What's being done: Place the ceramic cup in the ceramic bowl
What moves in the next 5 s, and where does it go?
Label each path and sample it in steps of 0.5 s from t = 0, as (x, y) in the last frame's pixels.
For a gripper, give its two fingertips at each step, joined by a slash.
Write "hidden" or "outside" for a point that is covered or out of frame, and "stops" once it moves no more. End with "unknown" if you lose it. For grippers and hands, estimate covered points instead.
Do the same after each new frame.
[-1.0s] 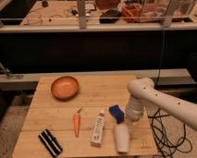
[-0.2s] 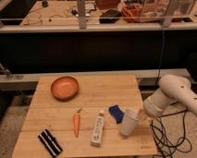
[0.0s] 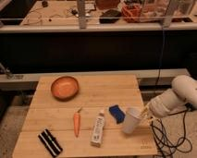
white ceramic cup: (132, 120) (124, 112) (116, 104) (114, 104) (110, 103) (104, 101) (98, 98) (93, 95) (86, 93) (82, 90) (78, 87)
robot's right gripper: (141, 121)/(140, 119) (131, 114)/(130, 112) (126, 107)/(125, 105) (128, 108)/(127, 107) (118, 105)/(117, 104) (111, 102)/(110, 101) (105, 99)/(104, 98) (99, 96)/(98, 95) (93, 92)/(92, 91) (87, 88)/(86, 87) (83, 85)/(82, 84)

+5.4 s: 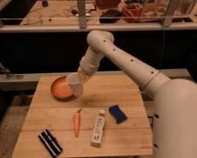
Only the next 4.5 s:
white ceramic cup: (75, 84) (72, 83) (69, 82) (68, 83) (67, 83) stops
robot's right gripper: (81, 83)/(80, 82) (77, 82)/(76, 81) (74, 81)/(73, 81) (73, 81)/(72, 80) (72, 81)/(71, 80) (71, 82)/(70, 81) (70, 82)/(69, 82) (71, 84)/(68, 81) (73, 86)/(67, 80) (76, 88)/(65, 78)

